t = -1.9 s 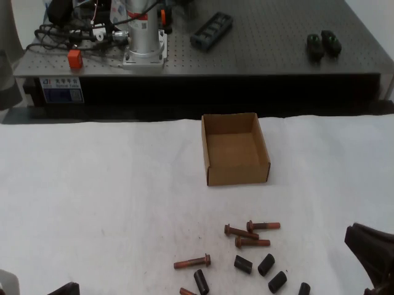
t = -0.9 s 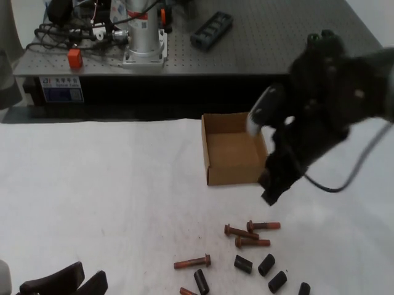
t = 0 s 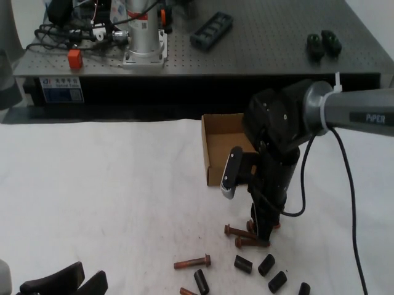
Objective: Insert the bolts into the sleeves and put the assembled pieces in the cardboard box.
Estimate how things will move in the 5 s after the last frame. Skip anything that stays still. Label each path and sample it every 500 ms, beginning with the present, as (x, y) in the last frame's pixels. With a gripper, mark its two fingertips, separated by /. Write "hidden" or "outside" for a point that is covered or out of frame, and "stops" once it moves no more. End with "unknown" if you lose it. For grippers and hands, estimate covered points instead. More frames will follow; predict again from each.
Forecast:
rusty bolt: (263, 226) (262, 210) (273, 167) (321, 189) (355, 199) (355, 199) (355, 199) (324, 159) (294, 120) (279, 129) (271, 146)
black sleeve: (266, 265) (266, 265) (266, 265) (266, 265) (266, 265) hidden hidden hidden (263, 193) (261, 192) (260, 189)
left gripper: (79, 264)/(102, 274) (98, 274)/(115, 283) (134, 278)/(147, 289) (205, 256)/(218, 266) (257, 252)/(272, 261) (259, 261)/(273, 269) (261, 262)/(272, 269) (261, 230)/(270, 240) (262, 199)/(268, 212) (260, 191)/(267, 205) (259, 188)/(266, 202)
right gripper: (262, 232)/(260, 219) (259, 214)/(261, 205) (270, 169)/(273, 162) (315, 188)/(320, 181) (347, 195)/(353, 188) (347, 194)/(353, 187) (347, 194)/(353, 187) (319, 153)/(325, 147) (291, 113)/(297, 106) (275, 121)/(281, 114) (266, 138)/(272, 132)

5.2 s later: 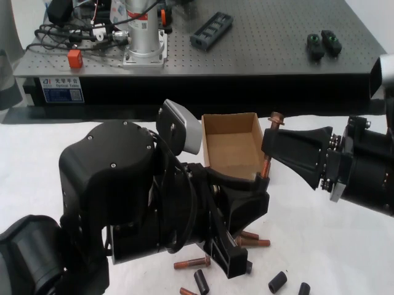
rusty bolt: (270, 151) (254, 177) (250, 167) (249, 148) (248, 151) (248, 151) hidden hidden hidden hidden hidden
rusty bolt: (241, 232) (241, 232) (241, 232) (241, 232) (241, 232) (241, 232) (241, 233) (241, 231) (263, 227) (300, 222) (336, 218)
black sleeve: (260, 187) (255, 175) hidden hidden (249, 149) hidden hidden hidden hidden hidden hidden
left gripper: (259, 186)/(266, 200) (254, 172)/(262, 184) (249, 157)/(258, 165) (245, 142)/(254, 145) (219, 146)/(234, 150) (164, 155)/(180, 161) (141, 170)/(157, 176) (137, 179)/(153, 184) (165, 200)/(181, 206) (209, 233)/(224, 240) (254, 266)/(268, 275)
right gripper: (265, 143)/(270, 137) (265, 151)/(271, 143) (293, 152)/(298, 143) (327, 151)/(332, 142) (314, 183)/(318, 173) (265, 224)/(266, 212) (240, 235)/(242, 222) (237, 235)/(241, 225) (258, 228)/(263, 220) (293, 220)/(298, 212) (328, 212)/(334, 205)

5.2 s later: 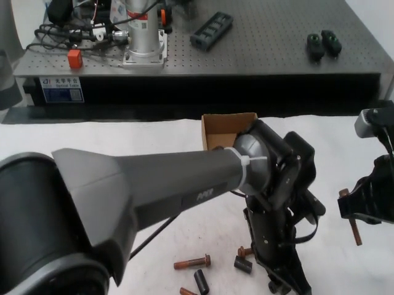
rusty bolt: (351, 216) (347, 210) (323, 137) (289, 114) (281, 129) (280, 138) (249, 126) (239, 134) (237, 144) (236, 152) (236, 152)
black sleeve: (278, 282) (275, 280) (271, 221) (268, 165) (273, 173) (272, 175) (249, 124) (240, 130) (238, 140) (237, 149) (237, 149)
left gripper: (272, 280)/(286, 289) (270, 278)/(280, 285) (268, 219)/(277, 229) (266, 162)/(275, 176) (271, 171)/(280, 185) (270, 172)/(280, 186) (245, 121)/(254, 128) (236, 128)/(245, 132) (202, 121)/(215, 126) (165, 118)/(182, 124) (138, 145)/(155, 150)
right gripper: (342, 208)/(348, 202) (339, 202)/(345, 195) (318, 128)/(324, 121) (286, 104)/(291, 96) (277, 119)/(283, 111) (276, 131)/(281, 122) (313, 104)/(322, 92) (333, 159)/(339, 149) (306, 198)/(309, 186) (271, 229)/(273, 215) (258, 247)/(259, 233)

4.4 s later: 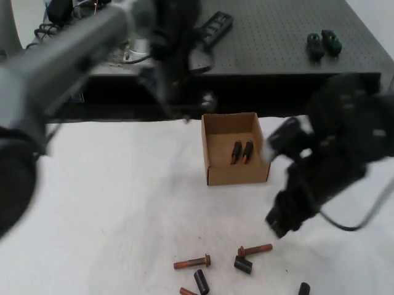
rusty bolt: (254, 250) (254, 251) (253, 252) (284, 210) (334, 203) (356, 199) (356, 190) (356, 180) (322, 128) (291, 92) (290, 94)
black sleeve: (304, 291) (304, 291) (304, 291) (304, 291) (304, 291) hidden hidden hidden hidden (281, 142) (282, 140)
left gripper: (171, 113)/(188, 119) (144, 140)/(160, 145) (123, 162)/(140, 166) (181, 190)/(199, 195) (264, 252)/(280, 260) (292, 278)/(306, 286) (283, 274)/(294, 282) (273, 271)/(283, 277) (269, 199)/(278, 208) (278, 139)/(288, 151) (280, 137)/(289, 150)
right gripper: (274, 225)/(276, 211) (260, 243)/(261, 230) (250, 257)/(251, 246) (279, 210)/(283, 203) (325, 201)/(332, 194) (346, 196)/(353, 188) (347, 184)/(354, 177) (348, 172)/(355, 165) (317, 117)/(323, 110) (286, 77)/(292, 71) (286, 79)/(292, 72)

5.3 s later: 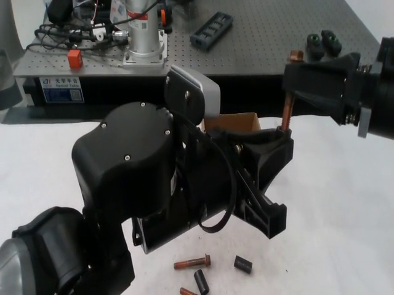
rusty bolt: (290, 95) (270, 112) (251, 129) (231, 146) (230, 155) stops
rusty bolt: (193, 262) (193, 262) (193, 262) (193, 262) (193, 262) (193, 262) (193, 262) (193, 262) (193, 262) (193, 262) (195, 254)
black sleeve: (283, 140) hidden hidden hidden (231, 153) stops
black sleeve: (243, 264) (243, 264) (243, 264) (243, 264) (243, 264) (243, 264) hidden hidden (285, 260) (291, 256) (290, 253)
left gripper: (281, 136)/(290, 149) (263, 138)/(272, 147) (245, 140)/(255, 146) (228, 141)/(237, 144) (193, 144)/(210, 150) (144, 170)/(159, 176) (143, 206)/(155, 214) (172, 231)/(179, 245) (196, 253)/(197, 271) (195, 256)/(196, 272) (197, 250)/(199, 260)
right gripper: (286, 79)/(292, 73) (308, 99)/(313, 91) (329, 119)/(334, 110) (350, 139)/(355, 128) (307, 214)/(309, 201) (254, 264)/(256, 247) (247, 269)/(250, 255) (266, 268)/(269, 257) (282, 266)/(286, 257) (288, 262)/(292, 252) (286, 259)/(291, 249)

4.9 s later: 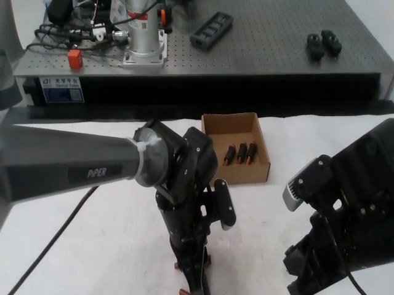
rusty bolt: (193, 262) (205, 222) (214, 173) (221, 125) (233, 134) (244, 144) (247, 147) (243, 147) (240, 147) stops
black sleeve: (292, 258) (283, 232) (256, 160) (221, 213) (232, 181) (244, 149) (246, 139) (241, 143) (237, 147) stops
left gripper: (195, 259)/(196, 268) (204, 217)/(209, 226) (215, 163)/(219, 171) (223, 112)/(227, 120) (229, 128)/(233, 136) (235, 143)/(239, 152) (225, 178)/(229, 187) (205, 227)/(209, 236) (184, 275)/(188, 285) outside outside
right gripper: (288, 264)/(293, 254) (279, 237)/(283, 228) (252, 165)/(257, 157) (217, 219)/(222, 210) (227, 186)/(233, 177) (238, 153)/(244, 145) (244, 132)/(248, 123) (246, 119)/(248, 107) (248, 105)/(248, 92) (266, 131)/(269, 117) (273, 134)/(277, 122)

